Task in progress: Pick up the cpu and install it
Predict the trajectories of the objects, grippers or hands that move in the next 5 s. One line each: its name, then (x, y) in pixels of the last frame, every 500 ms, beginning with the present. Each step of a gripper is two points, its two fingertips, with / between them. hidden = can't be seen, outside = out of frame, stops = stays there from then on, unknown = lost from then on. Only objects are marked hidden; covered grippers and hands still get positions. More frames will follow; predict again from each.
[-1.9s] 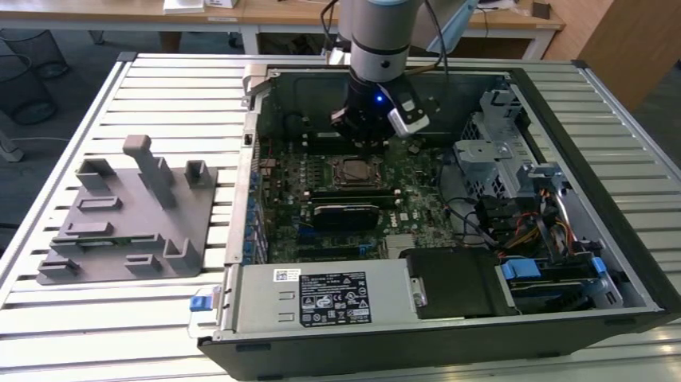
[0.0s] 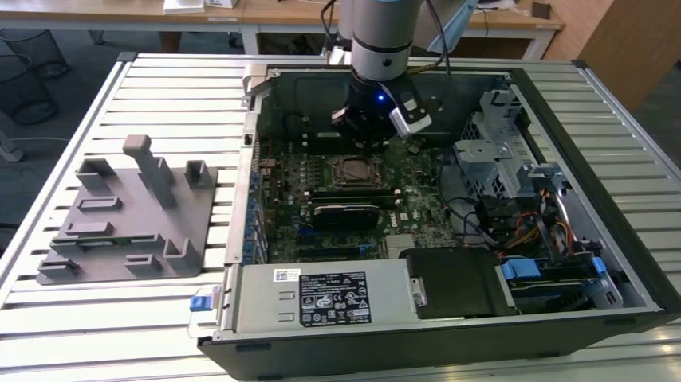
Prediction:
gripper: (364, 160)/(363, 160) (364, 159)/(364, 159) (364, 162)/(364, 162) (365, 165)/(365, 165) (365, 168)/(365, 168) stops

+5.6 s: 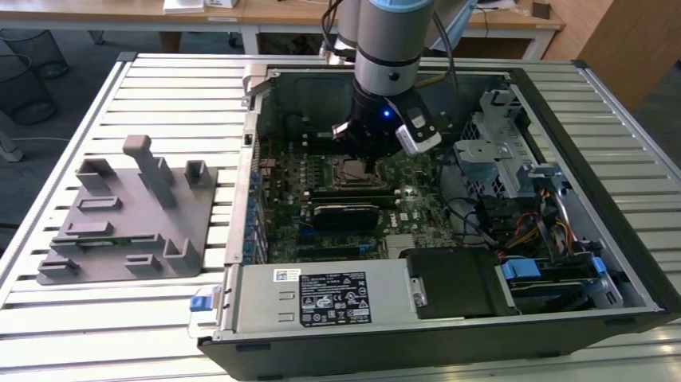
gripper: (367, 175)/(367, 175) (366, 177)/(365, 177) (365, 179)/(364, 179) (364, 182)/(364, 182) (364, 182)/(364, 182) (364, 184)/(364, 184) (354, 185)/(354, 185) (349, 186)/(349, 186) (349, 186)/(349, 186) (347, 187)/(347, 187) (344, 189)/(344, 189)

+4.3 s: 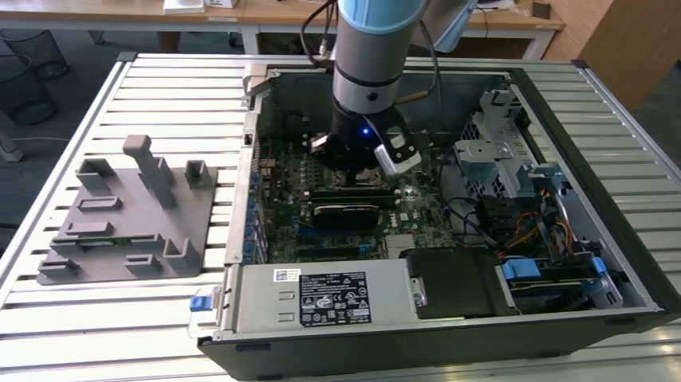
gripper: (348, 187)/(348, 187) (345, 188)/(345, 188) (344, 191)/(344, 191) (344, 191)/(344, 191) (343, 192)/(343, 192) (341, 192)/(341, 192) (340, 192)/(340, 192) (339, 193)/(339, 193) stops

